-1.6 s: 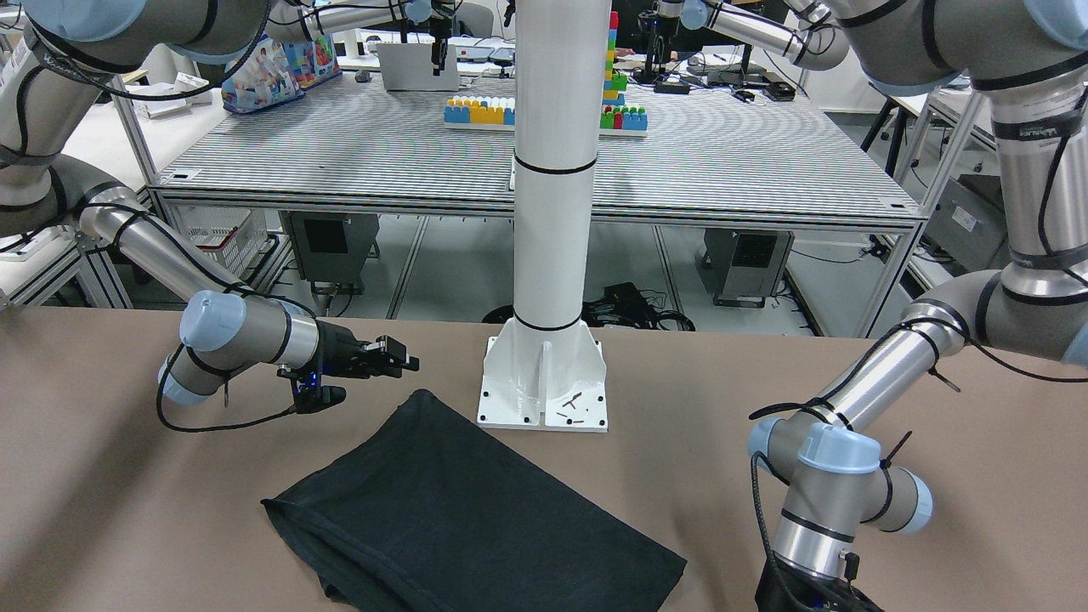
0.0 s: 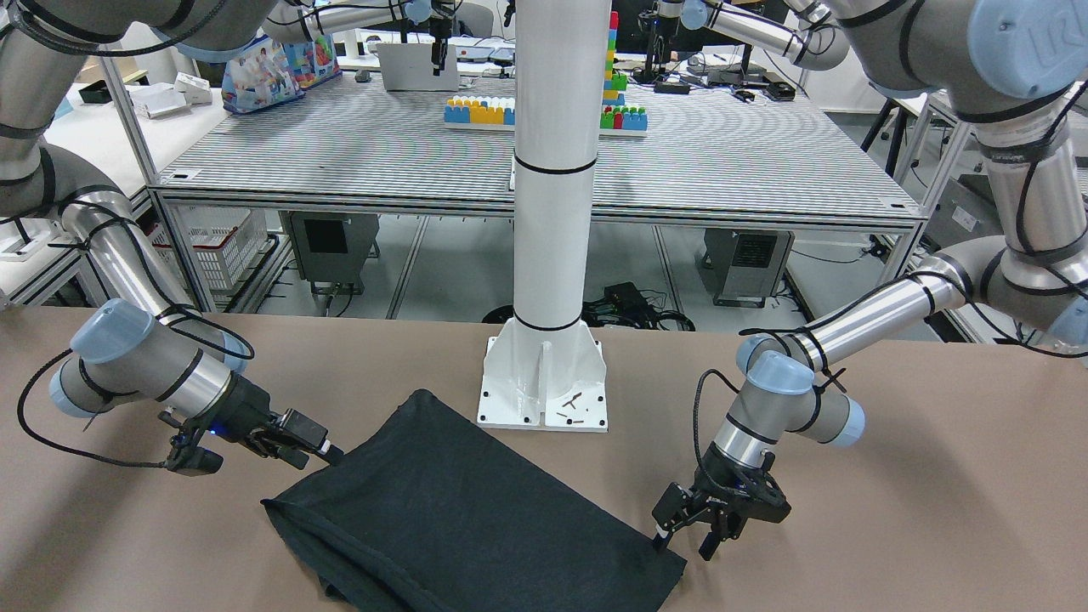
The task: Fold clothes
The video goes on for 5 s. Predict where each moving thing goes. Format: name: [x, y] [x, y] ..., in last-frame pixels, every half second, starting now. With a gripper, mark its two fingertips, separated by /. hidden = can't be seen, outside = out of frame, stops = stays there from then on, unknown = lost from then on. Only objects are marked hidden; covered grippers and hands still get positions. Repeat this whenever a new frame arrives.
black garment: [464, 527] [464, 527] [463, 527] [462, 527] [466, 530] [471, 537] [485, 549] [501, 562] [504, 566] stops
left gripper: [340, 456]/[303, 464] [338, 457]/[301, 465] [337, 458]/[299, 466] [335, 459]/[298, 467] [335, 459]/[297, 468] [336, 460]/[299, 468] [337, 464]/[300, 471] [337, 468]/[301, 475] [353, 499]/[308, 510] [374, 535]/[317, 550] [394, 570]/[326, 590]
right gripper: [658, 544]/[704, 558] [657, 546]/[691, 556] [657, 547]/[678, 554] [656, 549]/[664, 553] [664, 568]/[672, 572] [663, 598]/[672, 602] outside outside outside outside outside

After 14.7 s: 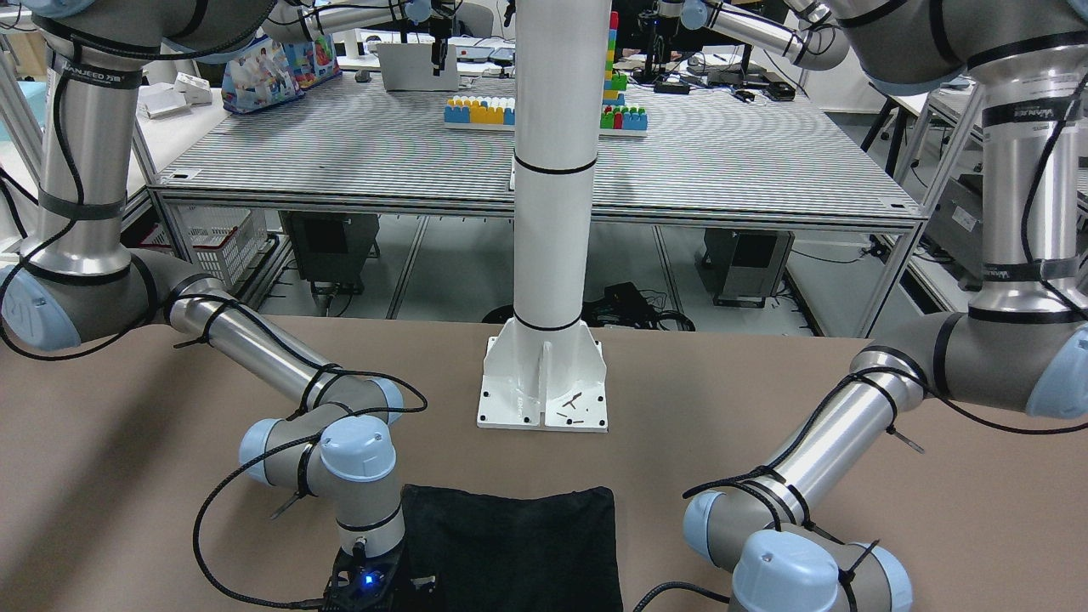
black garment: [500, 570] [500, 570] [500, 570] [500, 570] [500, 570] [500, 570] [500, 570] [500, 569] [502, 567] [519, 571] [522, 571]
left gripper: outside outside outside [428, 549]/[372, 570] [432, 536]/[380, 554] [437, 520]/[389, 537] [451, 507]/[405, 521] [464, 495]/[420, 506] [469, 494]/[432, 505] [485, 506]/[474, 510] [488, 505]/[479, 508]

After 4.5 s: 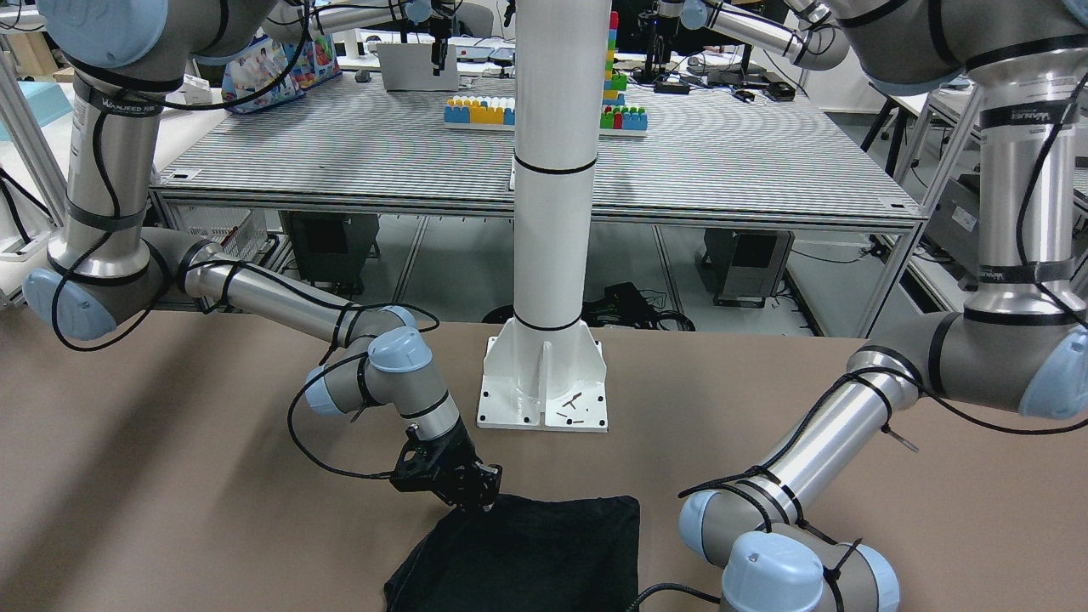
black garment: [520, 571] [522, 571] [525, 570] [527, 570] [525, 570] [523, 570] [522, 570] [520, 567] [518, 563] [515, 560] [511, 551]
left gripper: [486, 507]/[478, 510] [488, 504]/[479, 508] [490, 502]/[481, 507] [491, 500]/[483, 505] [490, 502]/[482, 507] [489, 504]/[481, 509] [488, 505]/[480, 510] [486, 501]/[477, 506] [483, 496]/[474, 501] [480, 492]/[471, 497] [474, 478]/[465, 482]
right gripper: outside outside outside [649, 600]/[704, 610] [633, 549]/[682, 567] [620, 512]/[664, 533] [611, 498]/[655, 517] [608, 491]/[642, 505] [608, 486]/[628, 495] [607, 481]/[615, 485] [604, 465]/[611, 469]

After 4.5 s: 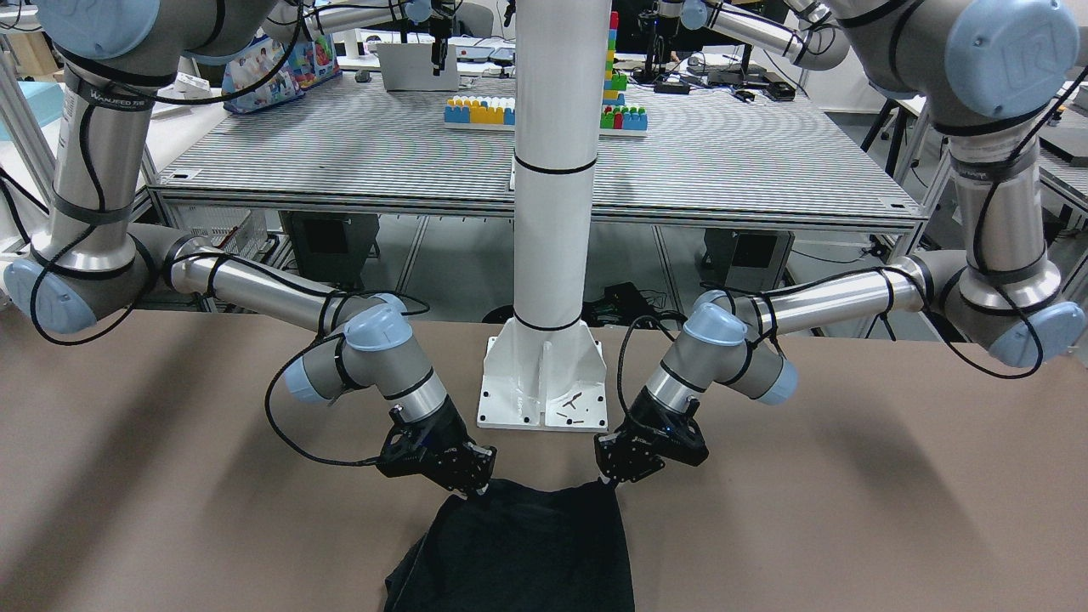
black garment: [515, 559] [510, 550] [505, 541] [500, 531] [505, 550] [511, 572] [517, 594] [513, 599] [506, 600] [499, 600] [496, 599]
left gripper: [479, 491]/[471, 496] [473, 477]/[465, 481] [467, 462]/[459, 466] [461, 447]/[453, 450] [464, 491]/[455, 494] [467, 541]/[457, 545] [470, 591]/[460, 596] [481, 604]/[458, 608] [493, 606]/[455, 609] [503, 609]/[452, 610] outside
right gripper: [607, 481]/[614, 485] [604, 464]/[611, 468] [601, 447]/[608, 451] [599, 430]/[606, 434] [598, 479]/[606, 483] [597, 536]/[606, 541] [597, 593]/[607, 598] outside outside outside outside

